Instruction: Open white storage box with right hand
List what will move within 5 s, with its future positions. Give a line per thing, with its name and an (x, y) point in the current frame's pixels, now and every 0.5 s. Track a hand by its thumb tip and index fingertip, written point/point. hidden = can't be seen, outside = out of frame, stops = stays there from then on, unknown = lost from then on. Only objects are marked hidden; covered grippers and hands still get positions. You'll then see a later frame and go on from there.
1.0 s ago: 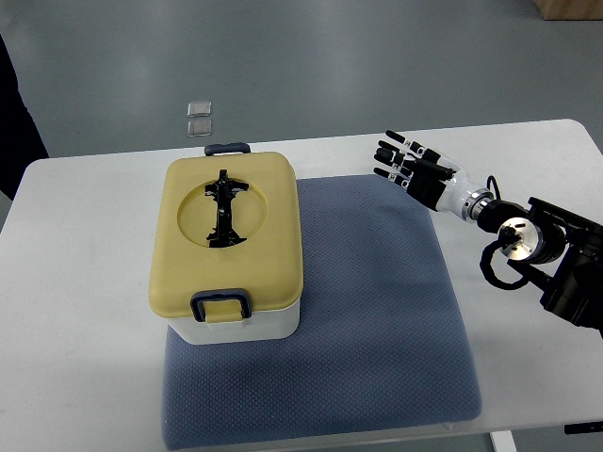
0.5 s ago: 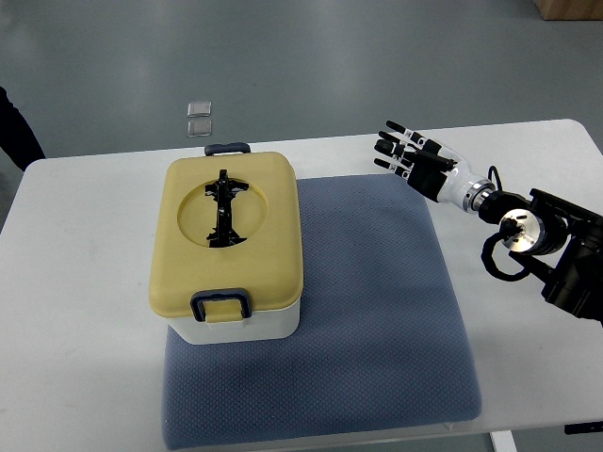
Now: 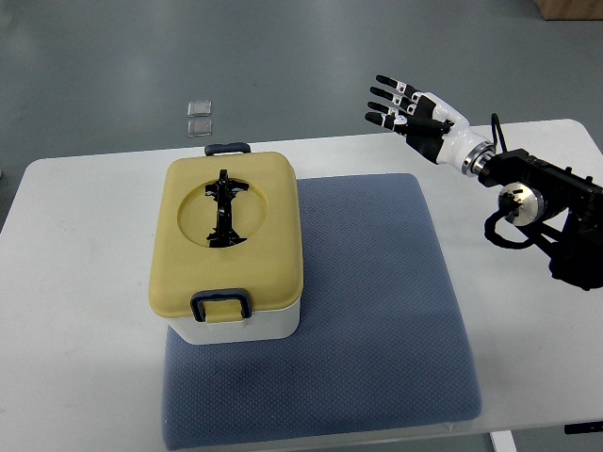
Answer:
yellow box lid with black handle: (227, 232) (227, 232) (227, 232) (227, 232) (227, 232) (229, 232) (237, 221) (270, 163) (324, 126) (428, 172) (408, 230)
white and black robot hand: (367, 116)/(367, 119) (336, 118)/(317, 66) (295, 142)/(240, 66) (253, 200)/(157, 165) (247, 217)/(158, 202) (244, 209)/(190, 206) (250, 189)/(223, 196) (288, 121)/(261, 123) (346, 79)/(318, 77) (447, 138)/(423, 133) (421, 199)/(388, 182)

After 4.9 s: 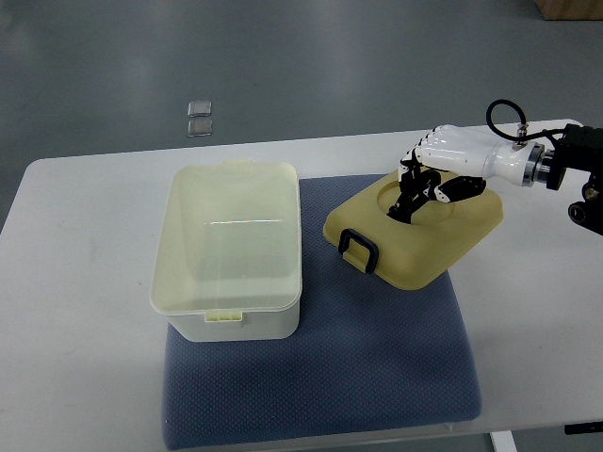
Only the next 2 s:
yellow box lid with black handle: (414, 225) (392, 248) stops
white and black robot hand: (430, 193)/(405, 188) (402, 218)/(342, 163) (419, 208)/(367, 157) (385, 160)/(369, 127) (364, 131)/(370, 109)

